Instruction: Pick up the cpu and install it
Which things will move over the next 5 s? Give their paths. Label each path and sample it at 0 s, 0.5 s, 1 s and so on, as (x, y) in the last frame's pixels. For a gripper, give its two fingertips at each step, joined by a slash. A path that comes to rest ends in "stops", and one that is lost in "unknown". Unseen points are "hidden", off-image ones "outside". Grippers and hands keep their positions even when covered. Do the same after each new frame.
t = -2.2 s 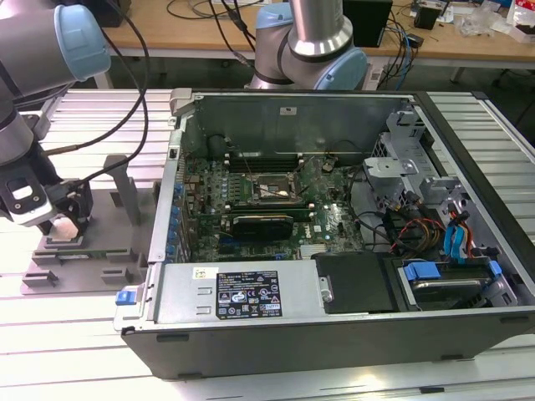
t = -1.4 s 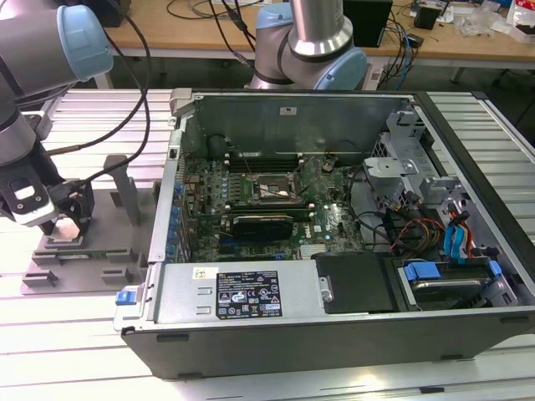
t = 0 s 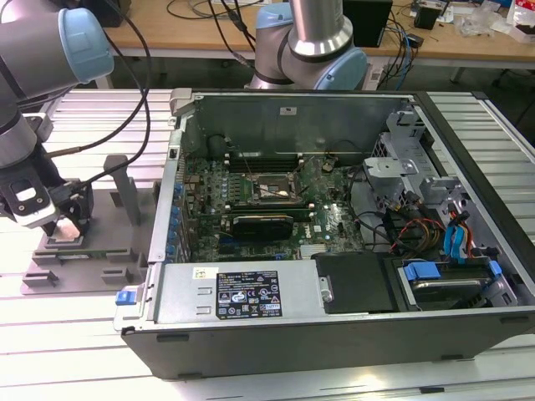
square silver CPU: (65, 231) (65, 231) (65, 230) (64, 228) (63, 226) (61, 224) (59, 221) (56, 217) (54, 214) (52, 212) (50, 211)
gripper: (89, 232)/(59, 235) (88, 233)/(61, 235) (87, 231)/(59, 234) (85, 229)/(58, 231) (84, 227)/(56, 229) (84, 227)/(56, 229) (84, 227)/(56, 229) (80, 221)/(52, 223) (77, 215)/(47, 218) stops

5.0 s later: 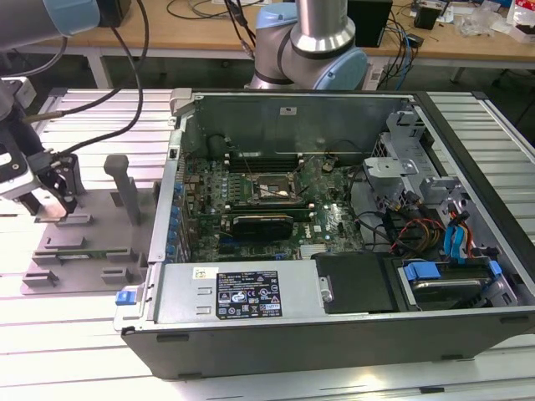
square silver CPU: (50, 211) (49, 209) (48, 207) (47, 205) (45, 203) (43, 200) (41, 197) (40, 195) (39, 193) stops
gripper: (75, 213)/(45, 215) (74, 211)/(44, 214) (73, 209)/(43, 212) (71, 206)/(41, 209) (70, 204)/(39, 207) (68, 202)/(37, 204) (67, 200)/(36, 202) (65, 197)/(33, 199) (64, 195)/(32, 198) stops

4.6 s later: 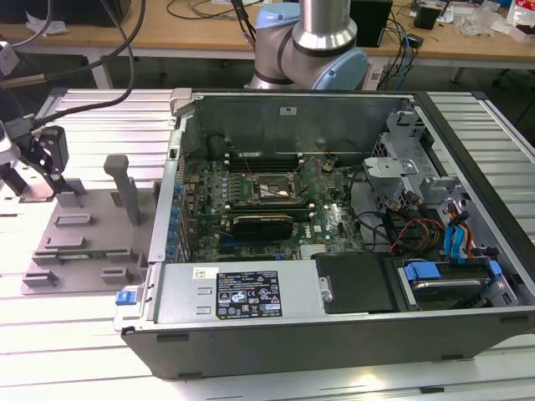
square silver CPU: (38, 190) (36, 189) (35, 188) (34, 186) (33, 185) (31, 182) (30, 180) (29, 177) (28, 175) (26, 173) (22, 166)
gripper: (63, 194)/(31, 196) (62, 192)/(30, 195) (61, 191)/(29, 193) (60, 189)/(28, 191) (59, 187)/(26, 189) (57, 184)/(24, 187) (56, 182)/(23, 184) (54, 179)/(21, 182) (53, 178)/(20, 181) (52, 176)/(18, 179) (50, 173)/(16, 175)

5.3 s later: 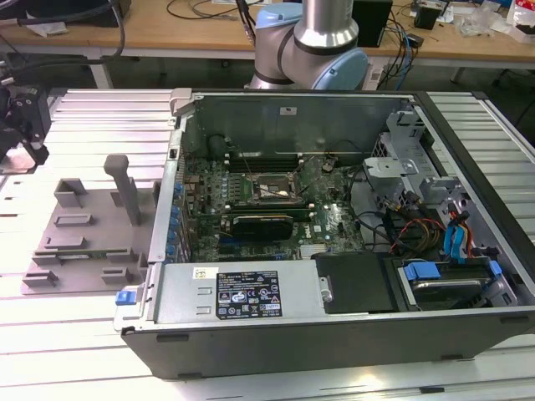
square silver CPU: (19, 161) (17, 159) (15, 154) (13, 151) (11, 148) (10, 144) (8, 141) (5, 134) (4, 127) (7, 127) (13, 127)
gripper: (47, 167)/(12, 170) (44, 163)/(8, 166) (41, 159)/(6, 162) (40, 157)/(4, 159) (39, 155)/(2, 157) (37, 151)/(0, 154) (35, 147)/outside (27, 135)/outside (33, 134)/outside (38, 134)/outside (44, 134)/(5, 137)

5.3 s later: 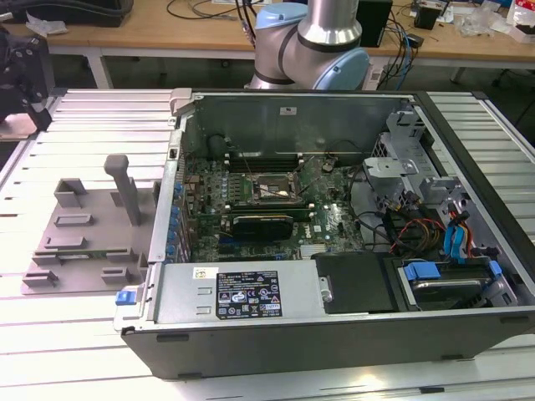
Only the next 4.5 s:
square silver CPU: (18, 127) (23, 127) (30, 127) (37, 127) (44, 127) (52, 127) (59, 127) (65, 127) (72, 127) (78, 127)
gripper: (47, 134)/(9, 137) (54, 134)/(16, 137) (62, 134)/(24, 137) (71, 134)/(33, 136) (78, 133)/(40, 136) (83, 133)/(45, 136) (87, 133)/(50, 136) (95, 133)/(57, 136) (99, 133)/(62, 136) (106, 133)/(69, 136)

